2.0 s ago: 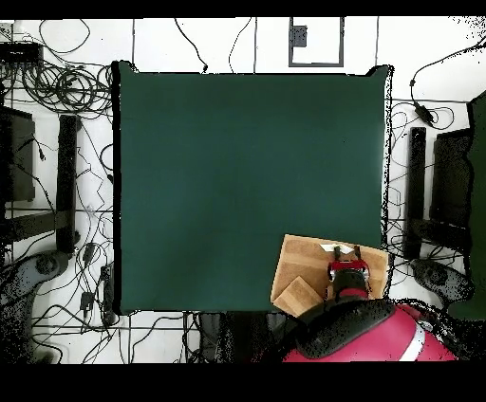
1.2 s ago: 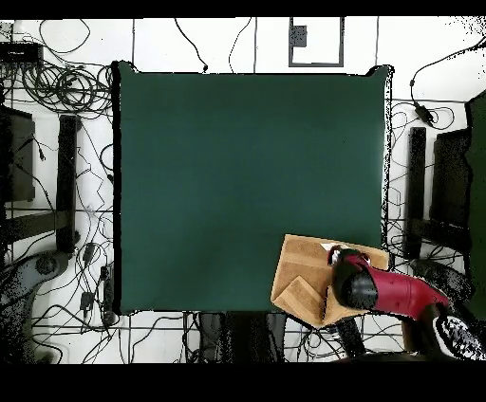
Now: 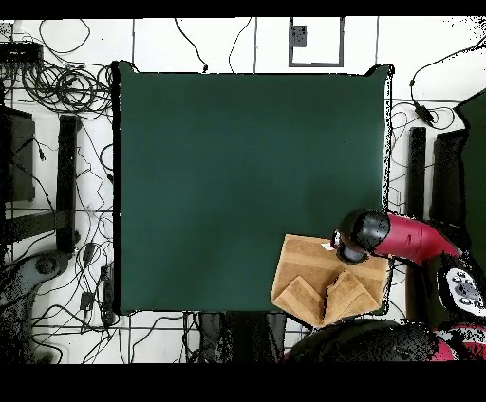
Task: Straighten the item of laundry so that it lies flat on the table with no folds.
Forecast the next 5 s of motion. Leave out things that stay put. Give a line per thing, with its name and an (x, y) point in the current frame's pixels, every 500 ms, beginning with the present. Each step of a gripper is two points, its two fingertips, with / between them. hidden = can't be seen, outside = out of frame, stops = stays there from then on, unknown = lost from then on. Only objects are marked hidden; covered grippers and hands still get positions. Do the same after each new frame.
gripper: (343, 247)/(356, 253) (343, 248)/(356, 253) (343, 248)/(356, 255) (343, 247)/(355, 255) (343, 245)/(355, 252) (345, 237)/(357, 245) (345, 230)/(357, 238) (338, 228)/(350, 236) (330, 222)/(341, 230) stops

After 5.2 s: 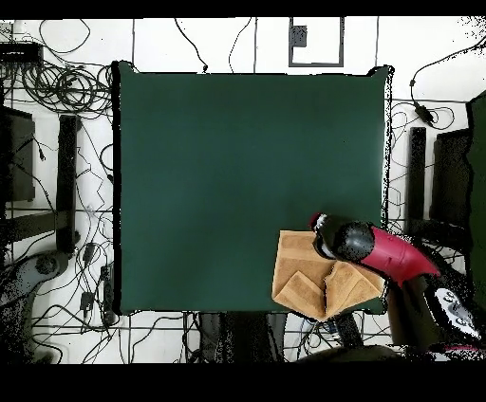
gripper: (321, 222)/(333, 229) (312, 217)/(324, 226) (319, 217)/(329, 228) (318, 219)/(329, 229) (314, 224)/(324, 234) stops

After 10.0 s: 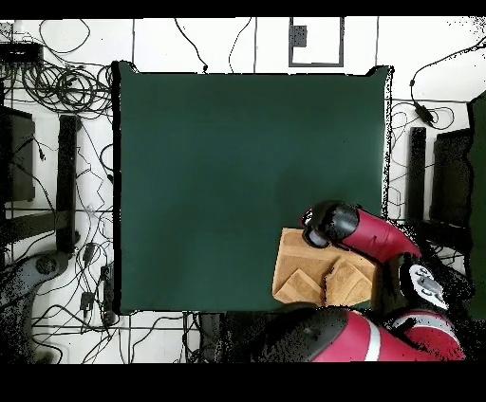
gripper: (315, 224)/(326, 232) (315, 224)/(327, 231) (316, 223)/(323, 228) (320, 225)/(320, 225) stops

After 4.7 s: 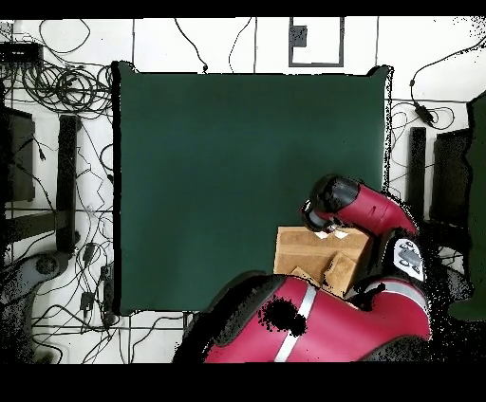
gripper: (320, 224)/(320, 224) (320, 224)/(320, 224) (320, 224)/(320, 224) (320, 224)/(320, 224) (320, 224)/(320, 224) (320, 224)/(320, 224) (321, 224)/(321, 224) (321, 224)/(333, 232) stops

